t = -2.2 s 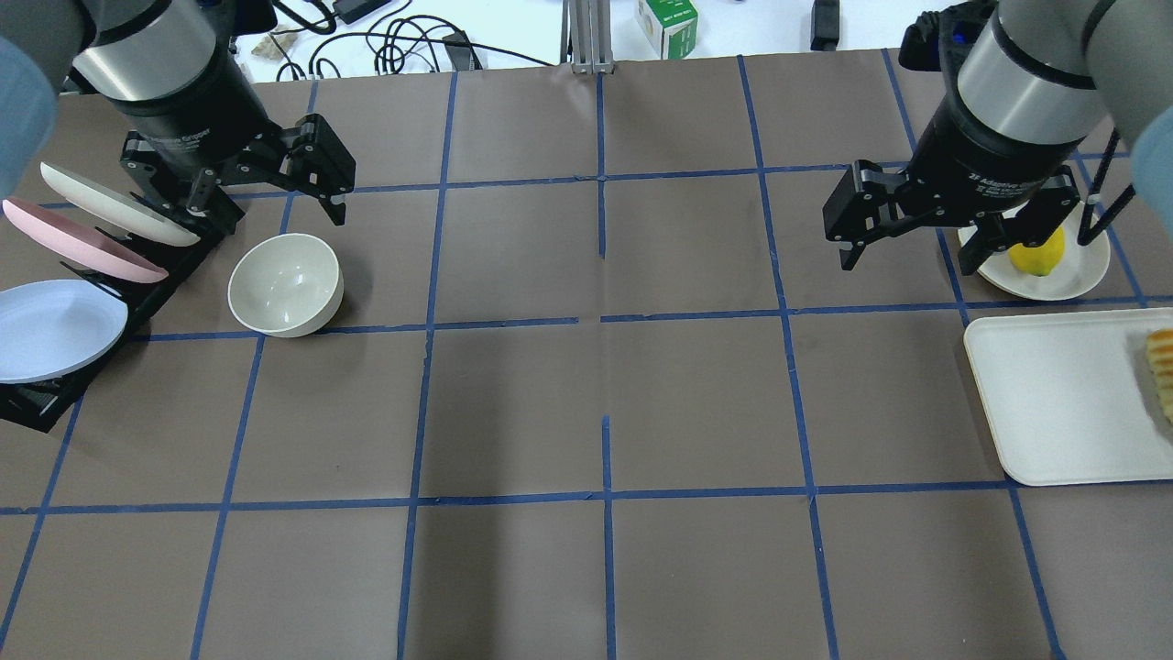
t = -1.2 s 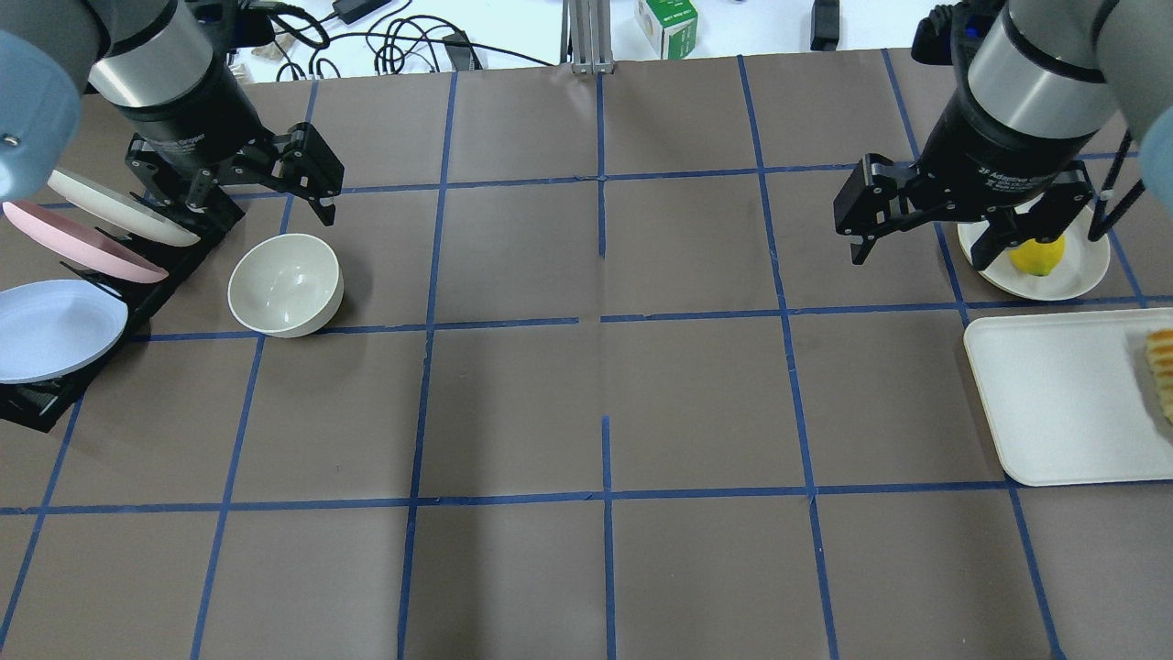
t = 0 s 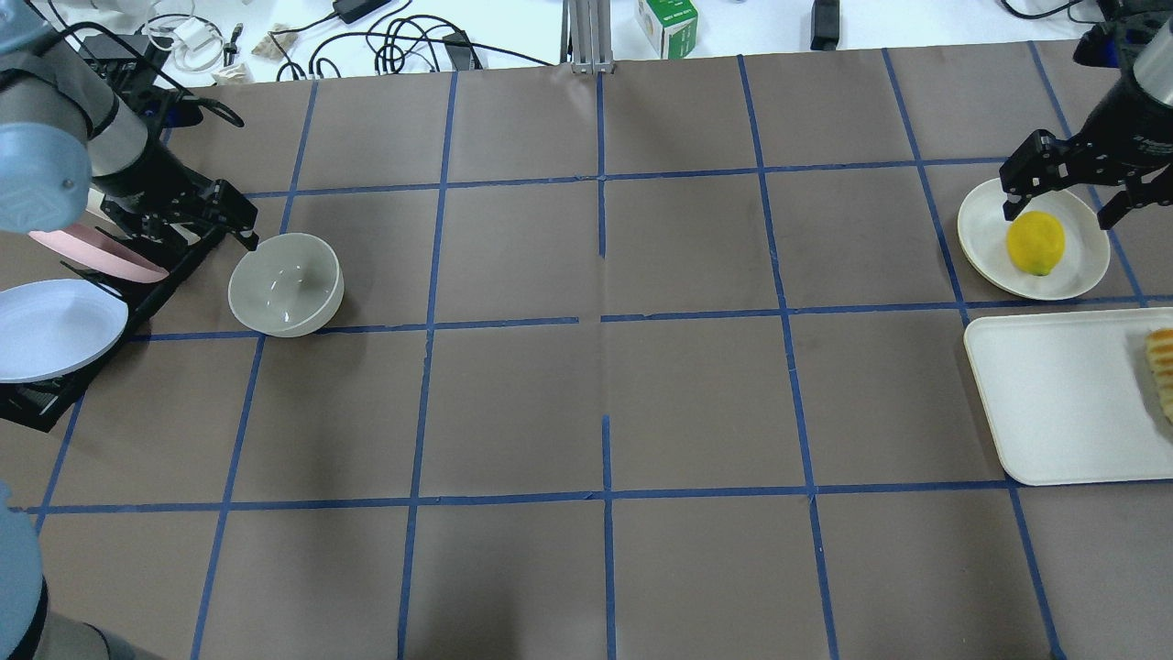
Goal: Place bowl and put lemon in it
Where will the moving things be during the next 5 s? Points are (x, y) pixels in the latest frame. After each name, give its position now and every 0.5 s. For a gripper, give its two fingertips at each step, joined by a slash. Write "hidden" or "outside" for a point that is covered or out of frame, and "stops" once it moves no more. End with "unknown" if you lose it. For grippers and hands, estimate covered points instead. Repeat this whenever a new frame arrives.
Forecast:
white bowl: (286, 284) (286, 284) (286, 284) (287, 285) (286, 285) (308, 273) (420, 263) (531, 271) (593, 284) stops
yellow lemon: (1036, 242) (1036, 242) (1036, 242) (1040, 243) (1043, 208) (996, 147) (948, 127) (947, 125) (949, 127) (938, 139) (893, 134)
robot's left gripper: (189, 265)/(252, 262) (199, 297)/(256, 294) (221, 301)/(265, 298) (241, 302)/(261, 300) (250, 298)/(250, 298) (257, 287)/(257, 287) (373, 275)/(373, 275) (501, 295)/(501, 295) (546, 312)/(546, 312) (546, 296)/(552, 294) (470, 258)/(528, 245)
robot's right gripper: (1022, 219)/(1106, 224) (1034, 230)/(1110, 230) (1015, 243)/(1085, 244) (1015, 254)/(1064, 255) (1035, 232)/(1081, 231) (970, 150)/(1020, 146) (915, 134)/(961, 133) (924, 130)/(972, 128) (923, 142)/(971, 139) (920, 149)/(969, 148) (874, 141)/(923, 136)

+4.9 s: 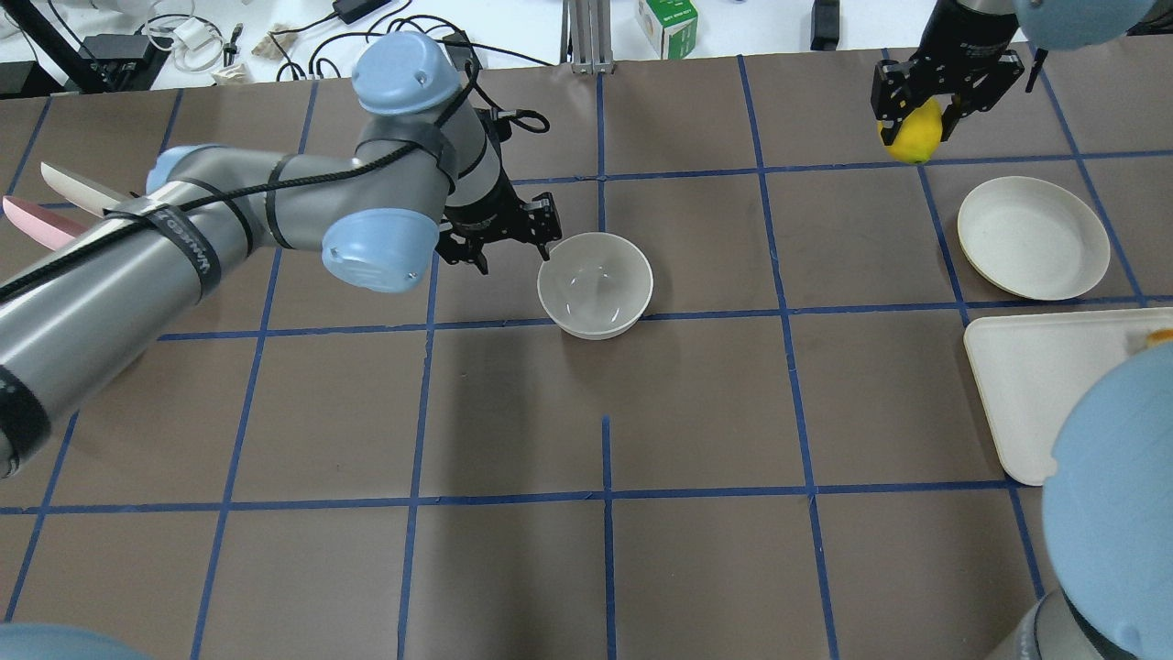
yellow lemon: (915, 130) (815, 147) (722, 185) (632, 240) (606, 266) (602, 276) (594, 284) (590, 289) stops
robot's left gripper: (492, 268)/(540, 256) (361, 241)/(440, 232) (291, 231)/(379, 225) (268, 234)/(362, 227) (268, 241)/(363, 234) (272, 246)/(367, 238) (271, 247)/(365, 239) (266, 246)/(361, 238) (262, 243)/(357, 235) stops
robot's right gripper: (889, 142)/(937, 138) (789, 157)/(836, 149) (700, 198)/(745, 189) (612, 252)/(655, 244) (585, 275)/(628, 271) (585, 284)/(627, 283) (578, 292)/(620, 292) (571, 296)/(613, 297) (570, 294)/(621, 301) (572, 263)/(637, 276) (650, 209)/(726, 225)

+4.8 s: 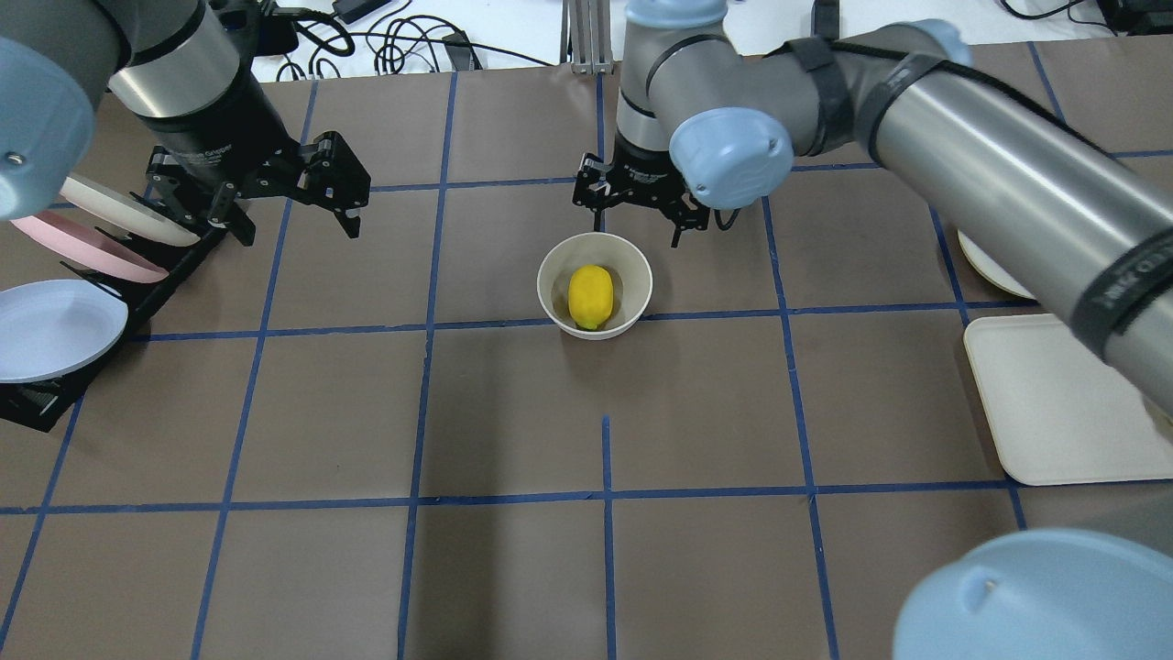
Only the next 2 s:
robot's right gripper: (602, 231)/(671, 246) (702, 197)/(788, 215) (798, 205)/(900, 212) (849, 244)/(955, 247) (851, 265)/(957, 269)

